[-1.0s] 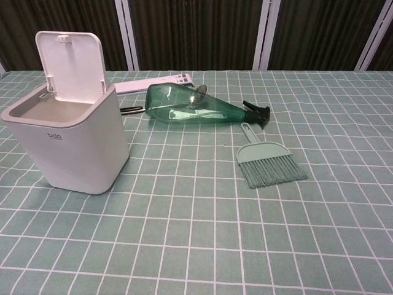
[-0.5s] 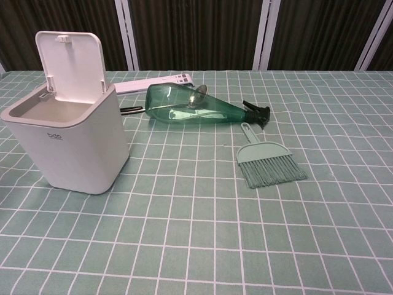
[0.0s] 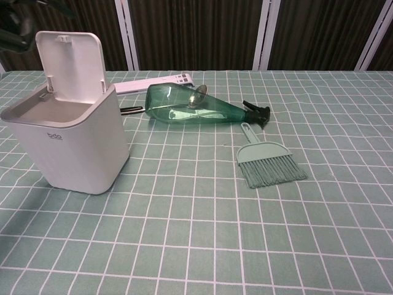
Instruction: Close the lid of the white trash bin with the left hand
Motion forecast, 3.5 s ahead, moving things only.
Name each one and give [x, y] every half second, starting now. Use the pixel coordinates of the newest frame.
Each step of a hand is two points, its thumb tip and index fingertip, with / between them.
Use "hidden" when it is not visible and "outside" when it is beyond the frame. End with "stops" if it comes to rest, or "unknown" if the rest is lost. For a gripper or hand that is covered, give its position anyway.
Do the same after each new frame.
white trash bin lid: [72, 67] [72, 67] [71, 67] [68, 73] [63, 87] [59, 101] stops
left robot hand: [29, 20]/[74, 17] [51, 14]/[91, 28] [57, 15]/[96, 35] [44, 32]/[81, 49] [29, 61]/[68, 80] [20, 84]/[60, 105] [19, 79]/[57, 94] [0, 40]/[25, 42]

